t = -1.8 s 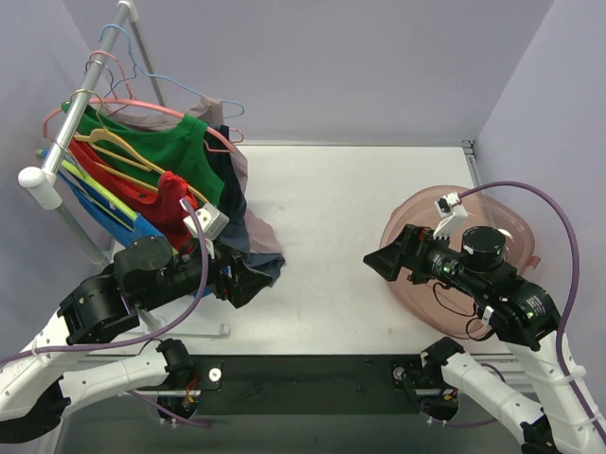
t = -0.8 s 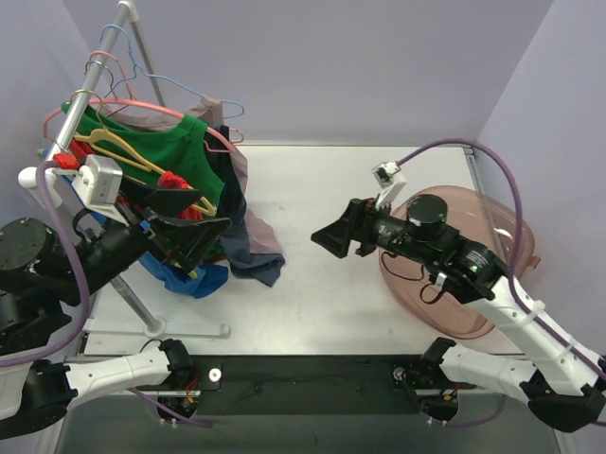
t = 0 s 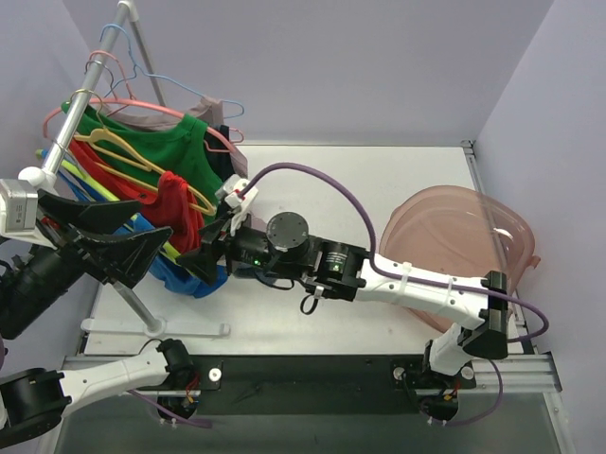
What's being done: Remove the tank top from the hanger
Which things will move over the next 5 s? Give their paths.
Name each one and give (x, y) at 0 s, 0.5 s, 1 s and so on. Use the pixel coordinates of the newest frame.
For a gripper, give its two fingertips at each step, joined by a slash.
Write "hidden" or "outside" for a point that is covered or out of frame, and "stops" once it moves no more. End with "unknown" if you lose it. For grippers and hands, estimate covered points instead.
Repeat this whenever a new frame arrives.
blue tank top: (151, 236) (151, 236) (148, 233) (150, 231) (151, 227) (159, 224) (185, 239) (221, 263) (233, 268) (241, 275) (243, 277)
lime green hanger: (112, 204) (108, 197) (104, 192) (107, 188) (107, 181) (120, 177) (163, 201) (219, 237) (234, 237) (242, 240) (243, 243)
robot's left gripper: (146, 201)/(176, 225) (134, 202)/(164, 226) (132, 202)/(163, 227) (129, 205)/(160, 230) (125, 205)/(157, 229) (123, 204)/(157, 227) (130, 205)/(164, 227) (185, 205)/(213, 222) (215, 202)/(240, 217) (224, 202)/(248, 214) (241, 213)/(241, 213)
robot's right gripper: (178, 258)/(196, 235) (167, 248)/(181, 233) (168, 235)/(174, 229) (167, 228)/(169, 225) (165, 223)/(167, 220) (176, 219)/(178, 216) (230, 249)/(232, 247) (280, 278)/(282, 275) (296, 278)/(298, 275) (296, 282)/(297, 279) (295, 286)/(297, 284)

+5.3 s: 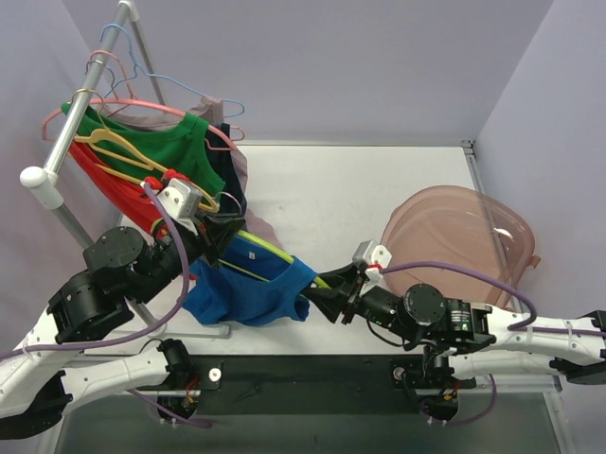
blue tank top: (245, 279) (249, 278) (250, 273) (249, 269) (252, 268) (263, 268) (268, 272) (269, 278) (268, 289) (256, 302) (252, 305)
lime green hanger: (247, 245) (256, 244) (256, 234) (253, 228) (253, 227) (254, 229) (257, 237) (262, 248) (267, 281) (268, 314) (266, 331)
robot's left gripper: (245, 217)/(245, 217) (254, 212)/(254, 212) (251, 200)/(251, 200) (246, 198)/(246, 198) (248, 199)/(248, 199) (245, 200)/(246, 200) (244, 200)/(244, 200) (249, 204)/(249, 205) (252, 237)/(252, 237) (266, 271)/(266, 272) (265, 283)/(265, 283)
robot's right gripper: (302, 287)/(308, 279) (357, 259)/(371, 251) (316, 265)/(333, 257) (302, 247)/(319, 245) (303, 236)/(312, 236) (329, 241)/(329, 241) (364, 258)/(364, 258) (359, 272)/(360, 272) (347, 284)/(352, 283) (316, 304)/(334, 282) (272, 315)/(282, 283)

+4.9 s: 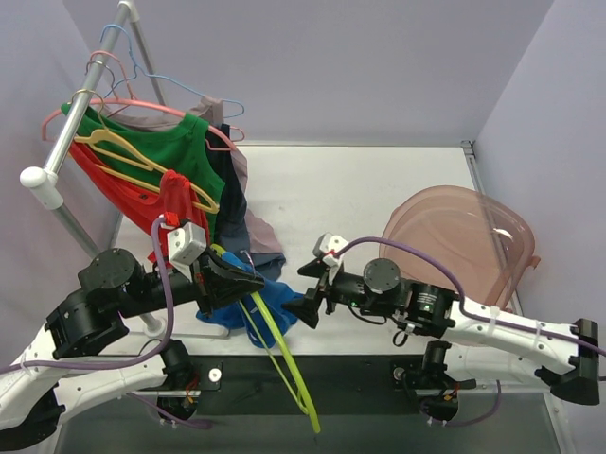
blue tank top: (251, 305) (254, 305) (263, 295) (274, 280) (285, 265) (352, 217) (390, 180) (437, 188) (438, 221) (436, 245) (437, 256)
lime green hanger: (267, 330) (263, 336) (263, 337) (261, 332) (260, 327) (256, 317) (245, 307) (241, 303) stops
robot's left gripper: (266, 280)/(266, 281) (265, 289)/(265, 289) (267, 297)/(267, 297) (267, 307)/(267, 307) (263, 296)/(263, 297) (262, 284)/(262, 285) (256, 286)/(257, 287) (252, 279)/(252, 280) stops
robot's right gripper: (282, 305)/(296, 275) (258, 314)/(267, 285) (265, 271)/(265, 270) (273, 241)/(273, 241) (303, 226)/(303, 226) (363, 159)/(363, 159) (433, 97)/(433, 97) (502, 74)/(502, 74) (485, 135)/(485, 135) (498, 199)/(498, 199) (457, 223)/(472, 231)

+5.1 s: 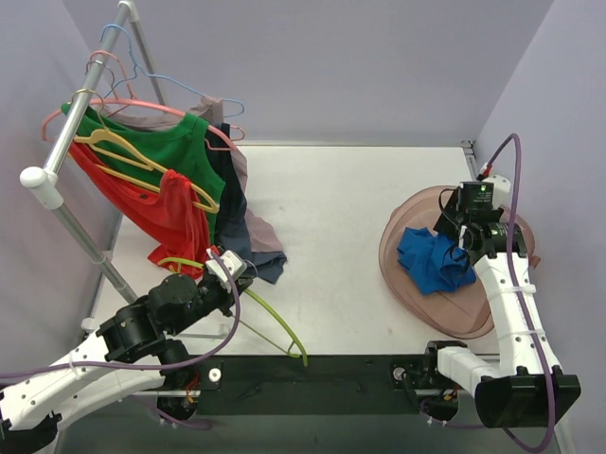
lime green hanger: (241, 302) (238, 299) (234, 283) (229, 278) (238, 271) (262, 261) (266, 263) (274, 263) (239, 248) (194, 224) (148, 199)
robot's left gripper: (252, 279)/(252, 279) (251, 276)/(251, 277) (240, 257)/(240, 258) (230, 250)/(230, 251) (211, 246)/(229, 259) (225, 265)/(247, 293) (237, 282)/(255, 313) (243, 289)/(258, 322) (255, 301)/(265, 335) (259, 305)/(268, 340) (259, 306)/(267, 341)
robot's right gripper: (446, 227)/(463, 235) (360, 254)/(376, 249) (300, 315)/(314, 296) (291, 310)/(291, 309) (300, 291)/(302, 288) (304, 275)/(305, 272) (315, 274)/(316, 271) (323, 272)/(325, 268) (297, 255)/(299, 252) (242, 219)/(244, 216) (184, 199)/(185, 195)

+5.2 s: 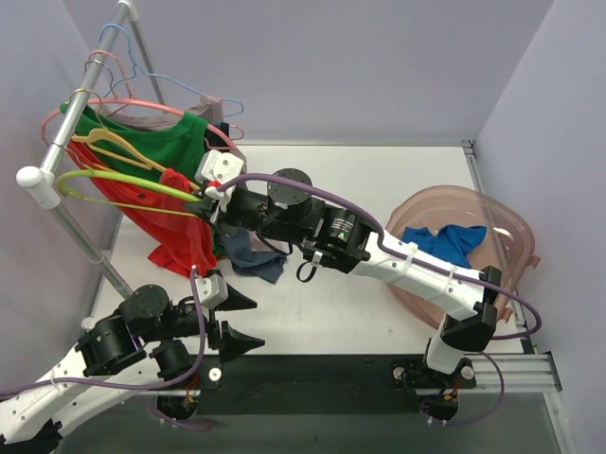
lime green hanger: (132, 190) (113, 190) (103, 193) (100, 196) (100, 196) (103, 194) (109, 194) (113, 199) (115, 202) stops
yellow hanger: (137, 165) (137, 165) (137, 165) (138, 164) (138, 162) (135, 155) (132, 148) (133, 148) (136, 149) (140, 150) (152, 156)
robot's right gripper: (183, 205)/(184, 201) (194, 210)/(203, 193) (204, 174)/(216, 161) (196, 190)/(207, 178) (190, 196)/(201, 184) (191, 188)/(191, 188) (183, 180)/(183, 179) (181, 167)/(182, 167) (182, 168)/(183, 167) (188, 167)/(188, 166) (207, 176)/(207, 176)

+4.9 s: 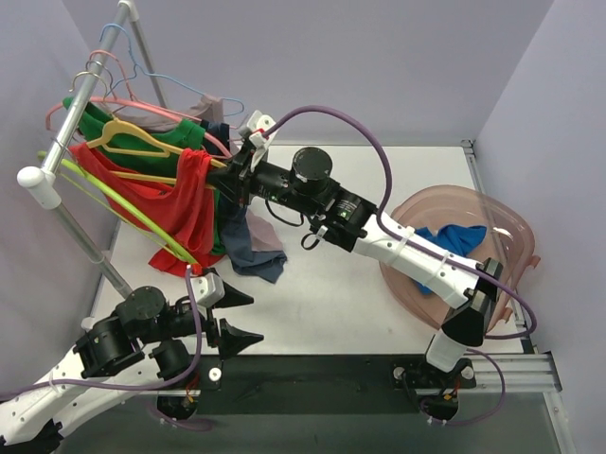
red tank top: (163, 205) (178, 210) (202, 225) (232, 238) (244, 242) (247, 252) (250, 259) (252, 262) (252, 263) stops
yellow hanger: (145, 153) (173, 164) (220, 183) (257, 205) (268, 210) (269, 214) (271, 217) (271, 221) (271, 224) (270, 227) (269, 230)
robot's left gripper: (255, 301)/(265, 336) (254, 299)/(266, 333) (253, 292)/(267, 325) (256, 281)/(271, 315) (270, 269)/(284, 304) (269, 227)/(291, 254) (245, 185)/(274, 190) (247, 179)/(275, 181) (265, 183)/(265, 183) (255, 181)/(255, 181) (254, 177)/(254, 177)
robot's right gripper: (202, 173)/(202, 173) (232, 188)/(233, 188) (280, 210)/(280, 210) (311, 234)/(311, 233) (324, 241)/(324, 240) (324, 245)/(324, 244) (326, 247)/(327, 247) (327, 253)/(328, 253) (328, 258)/(328, 258) (345, 251)/(357, 241) (343, 236)/(352, 233)

